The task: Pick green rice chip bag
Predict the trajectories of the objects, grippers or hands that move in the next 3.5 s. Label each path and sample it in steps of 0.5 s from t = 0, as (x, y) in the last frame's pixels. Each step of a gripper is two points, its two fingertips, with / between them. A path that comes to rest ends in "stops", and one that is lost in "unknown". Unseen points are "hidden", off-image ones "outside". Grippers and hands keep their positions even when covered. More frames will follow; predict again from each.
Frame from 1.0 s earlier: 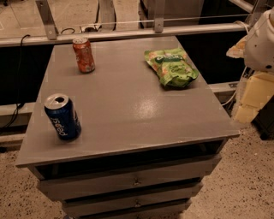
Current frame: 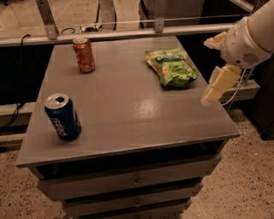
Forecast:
green rice chip bag: (172, 68) (172, 68) (172, 68) (172, 67) (174, 64) (175, 61) (177, 56) (180, 50)
robot gripper: (205, 103)/(204, 43) (186, 92)/(192, 37) (174, 86)/(184, 39) (168, 83)/(180, 43) (168, 79)/(179, 47) (168, 75)/(178, 52) (170, 69)/(180, 49) (172, 63)/(183, 42)

